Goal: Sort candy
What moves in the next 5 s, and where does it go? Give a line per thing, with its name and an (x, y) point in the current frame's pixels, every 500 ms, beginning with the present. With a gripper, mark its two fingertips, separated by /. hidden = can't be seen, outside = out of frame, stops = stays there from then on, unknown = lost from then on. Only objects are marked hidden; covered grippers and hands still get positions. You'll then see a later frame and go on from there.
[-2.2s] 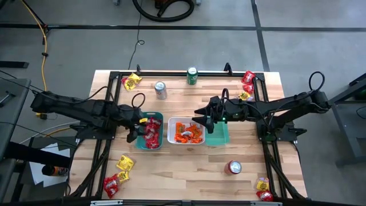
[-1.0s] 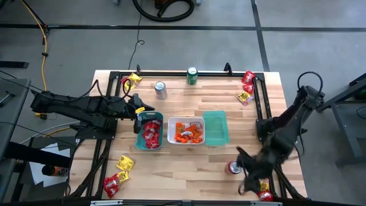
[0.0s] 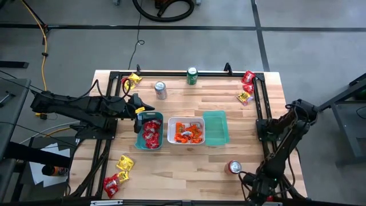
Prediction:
red candy packet: (265, 196) (265, 196) (266, 196) (254, 186) (224, 161) (198, 139) (186, 133) (174, 127) (162, 123) (151, 120) (143, 122)
robot's left gripper: (155, 110)/(156, 117) (155, 110)/(156, 117) (155, 110)/(156, 117) (155, 107)/(156, 115) (153, 103)/(156, 111) (155, 103)/(157, 110) (157, 105)/(157, 113) (165, 119)/(164, 129) (170, 122)/(170, 129) (158, 118)/(158, 118) (141, 119)/(142, 120)
robot's right gripper: (260, 205)/(266, 199) (263, 198)/(269, 191) (264, 201)/(269, 193) (267, 198)/(268, 196) (245, 190)/(245, 190) (189, 132)/(189, 132) (170, 129)/(170, 126) (169, 128)/(169, 124) (169, 128)/(169, 125) (175, 120)/(177, 111) (181, 118)/(185, 110)

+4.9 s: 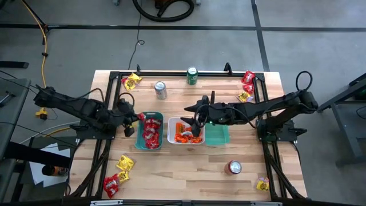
red candy packet: (141, 117) (147, 133) stops
red candy packet: (248, 88) (248, 88) (248, 88) (248, 88) hidden hidden hidden (216, 71) (206, 92) (194, 118) (196, 110)
robot's left gripper: (140, 117)/(140, 117) (143, 129)/(144, 135) (145, 107)/(146, 115) (148, 102)/(150, 107) (144, 91)/(148, 95) (144, 92)/(148, 96) (138, 85)/(142, 89) (141, 91)/(144, 97) (157, 99)/(158, 104) (175, 117)/(176, 123) (182, 114)/(183, 122)
robot's right gripper: (181, 118)/(185, 109) (182, 118)/(185, 109) (200, 85)/(208, 83) (238, 86)/(246, 88) (247, 87)/(253, 92) (247, 91)/(251, 94) (249, 92)/(249, 92) (226, 74)/(226, 74) (197, 105)/(197, 105) (196, 118)/(196, 118) (198, 110)/(198, 110)

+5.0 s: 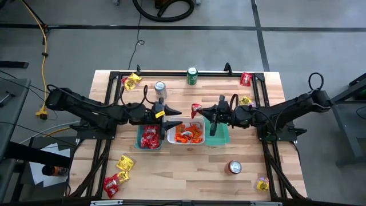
red candy packet: (196, 110) (188, 110) (181, 110) (163, 120) (145, 130) (151, 136) stops
red candy packet: (110, 181) (110, 181) (110, 181) (110, 181) (110, 181) (110, 181) (110, 181) (110, 182) (110, 182) (115, 176) (143, 141)
robot's left gripper: (182, 114)/(183, 122) (181, 111)/(183, 119) (181, 113)/(182, 115) (168, 113)/(168, 113) (141, 131)/(141, 131) (144, 132)/(145, 138) (128, 154)/(130, 162) (107, 177)/(111, 185) (109, 177)/(113, 186) (111, 180)/(111, 180) (143, 144)/(143, 144)
robot's right gripper: (198, 110)/(198, 110) (184, 111)/(184, 111) (183, 115)/(183, 115) (196, 110)/(201, 102) (204, 114)/(209, 106) stops

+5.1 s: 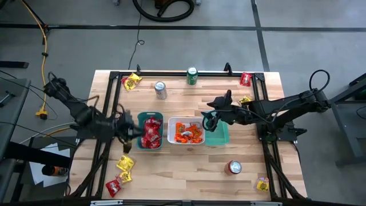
red candy packet: (149, 134) (150, 123) (151, 122) (152, 122) (153, 121) (153, 124) (153, 127) stops
robot's left gripper: (147, 133)/(147, 133) (148, 124)/(148, 124) (147, 127)/(147, 129) (150, 120)/(150, 128) (161, 116)/(161, 126) (157, 110)/(159, 119) (154, 94)/(157, 103) (148, 80)/(154, 87) (146, 77)/(152, 83) stops
robot's right gripper: (202, 113)/(207, 105) (197, 116)/(201, 107) (197, 116)/(201, 108) (197, 117)/(201, 109) (197, 121)/(200, 113) (206, 106)/(213, 103) (224, 77)/(232, 79) (239, 78)/(246, 80) (240, 75)/(248, 78) (239, 81)/(246, 84) (239, 84)/(242, 85)

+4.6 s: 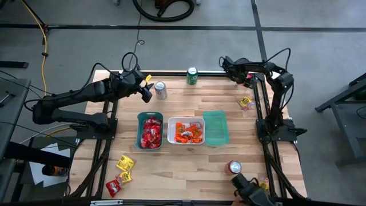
red candy packet: (248, 78) hidden hidden hidden hidden (184, 113) (185, 125) (173, 125) (159, 121) (149, 121) (152, 122)
robot's left gripper: (147, 77)/(153, 84) (147, 77)/(153, 84) (147, 77)/(153, 84) (148, 77)/(154, 84) (156, 83)/(160, 91) (170, 109)/(169, 119) (182, 120)/(180, 131) (183, 127)/(182, 129) (164, 118)/(164, 118) (142, 124)/(142, 124) (142, 125)/(142, 128)
robot's right gripper: (239, 82)/(246, 85) (241, 85)/(241, 85) (237, 88)/(237, 88) (226, 80)/(226, 80) (195, 94)/(195, 94) (190, 122)/(190, 122) (189, 131)/(189, 131) (189, 131)/(189, 131) (191, 129)/(189, 122) (190, 123)/(190, 115) (191, 123)/(190, 115)

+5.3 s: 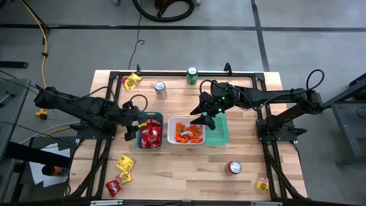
red candy packet: (113, 188) (113, 188) (113, 188) (112, 189) hidden (154, 123) (153, 124) stops
robot's left gripper: (141, 120)/(142, 128) (124, 155)/(126, 164) (111, 184)/(117, 192) (112, 183)/(116, 190) (115, 188)/(115, 188) (151, 121)/(151, 121) (153, 121)/(153, 121) (148, 122)/(149, 127) (156, 100)/(157, 109) (155, 94)/(157, 101) (155, 94)/(157, 101)
robot's right gripper: (191, 123)/(191, 115) (192, 123)/(191, 115) (192, 121)/(192, 112) (193, 117)/(194, 108) (193, 116)/(194, 107) (191, 115)/(192, 107) (191, 116)/(191, 109) (195, 113)/(195, 106) (199, 118)/(201, 112) (211, 103)/(219, 100) (241, 96)/(250, 95)

